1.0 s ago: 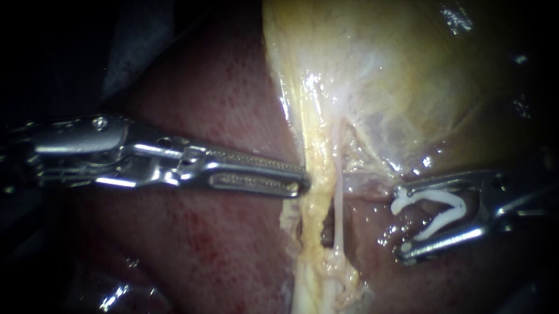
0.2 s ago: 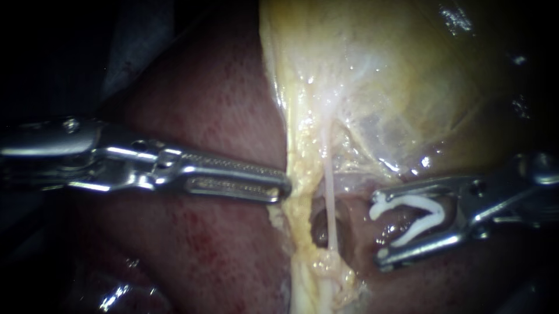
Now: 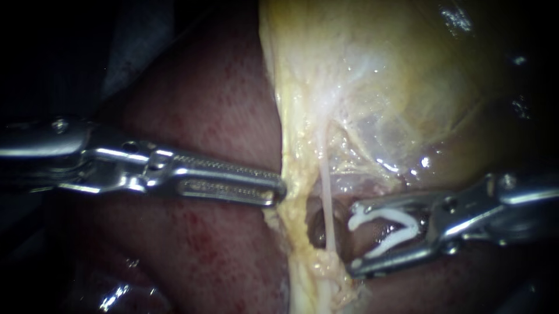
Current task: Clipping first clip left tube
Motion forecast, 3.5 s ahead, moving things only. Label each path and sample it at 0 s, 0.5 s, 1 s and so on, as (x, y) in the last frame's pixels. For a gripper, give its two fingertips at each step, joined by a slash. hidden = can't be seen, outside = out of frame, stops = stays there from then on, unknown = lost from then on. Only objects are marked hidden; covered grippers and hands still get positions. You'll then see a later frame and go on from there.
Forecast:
white surgical clip: (384, 230) (352, 248) (334, 251) (313, 257) (298, 260) (286, 262) stops
thick yellowish tissue tube: (297, 215) (292, 219) (290, 220) (286, 222) stops
left gripper: (285, 187)/(279, 200) (277, 195)/(269, 207) stops
right gripper: (352, 208)/(351, 270) (323, 228)/(318, 286) (305, 231)/(302, 286) (286, 235)/(285, 290) (272, 240)/(270, 293) (260, 248)/(257, 289) (254, 260)/(253, 274) (256, 259)/(255, 273)

